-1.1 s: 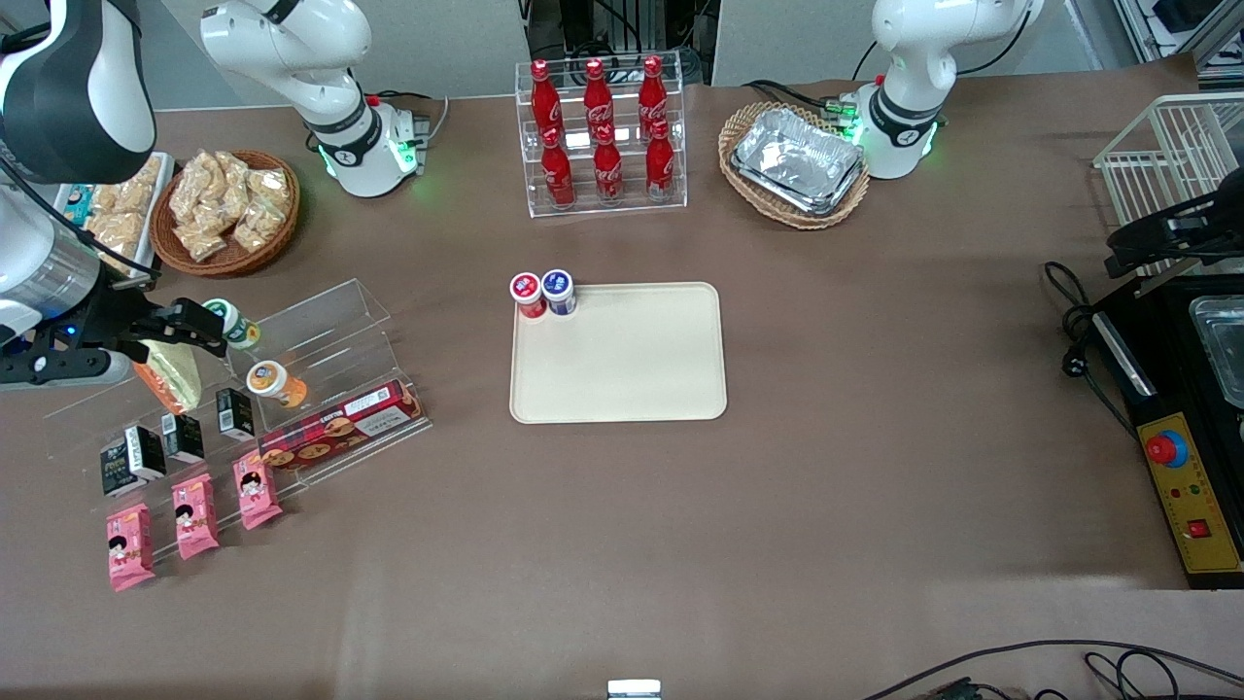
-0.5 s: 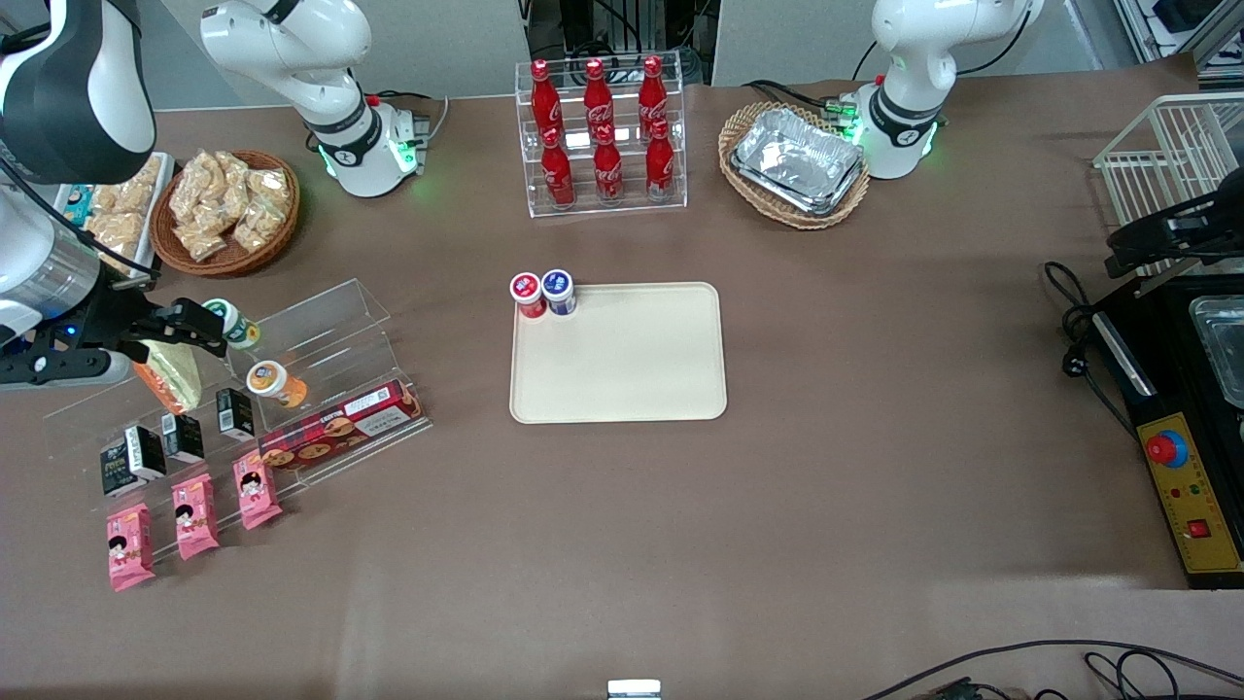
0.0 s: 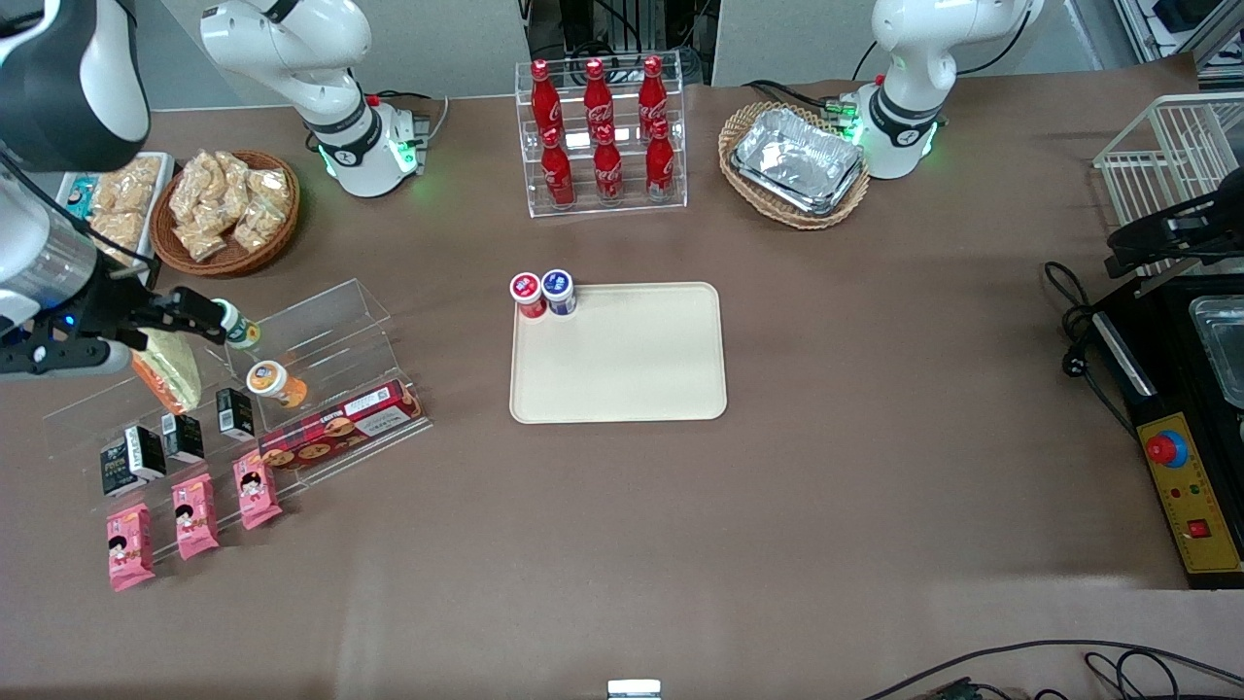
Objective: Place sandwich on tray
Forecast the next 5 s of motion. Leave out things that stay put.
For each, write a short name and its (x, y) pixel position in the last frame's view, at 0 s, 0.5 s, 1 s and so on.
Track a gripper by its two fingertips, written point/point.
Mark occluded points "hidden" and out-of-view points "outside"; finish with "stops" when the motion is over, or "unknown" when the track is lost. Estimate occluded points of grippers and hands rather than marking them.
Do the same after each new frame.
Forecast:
wrapped triangular sandwich: (159, 366) (159, 366) (159, 366) (159, 366) (159, 366) (159, 366) (159, 366) (159, 366) (165, 372) (194, 382) (229, 394)
gripper: (148, 343)/(219, 338) (112, 318)/(185, 303) (81, 319)/(150, 295) (61, 337)/(125, 308) (93, 352)/(152, 324) (105, 356)/(162, 328) (103, 356)/(159, 327) (116, 359)/(169, 331) (140, 358)/(166, 343) (103, 357)/(116, 349) (162, 380)/(173, 369)

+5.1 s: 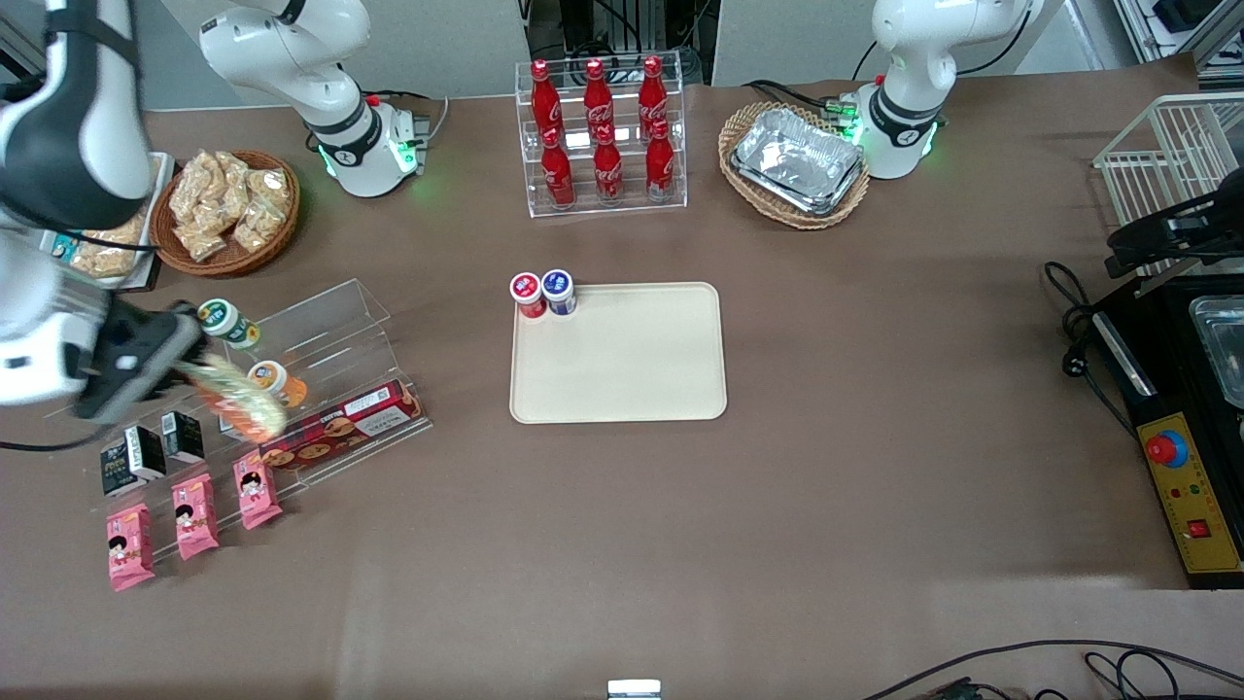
wrapped triangular sandwich: (237, 397) (375, 422) (474, 430) (566, 433) (611, 399) stops
gripper: (207, 383)/(217, 371) (338, 411)/(346, 399) (465, 438)/(470, 426) (539, 422)/(543, 412) (600, 392)/(601, 383) (603, 390)/(604, 382) (603, 402)/(608, 376) (555, 424)/(576, 371) (419, 424)/(463, 372) (222, 418)/(287, 377) (139, 415)/(210, 380)

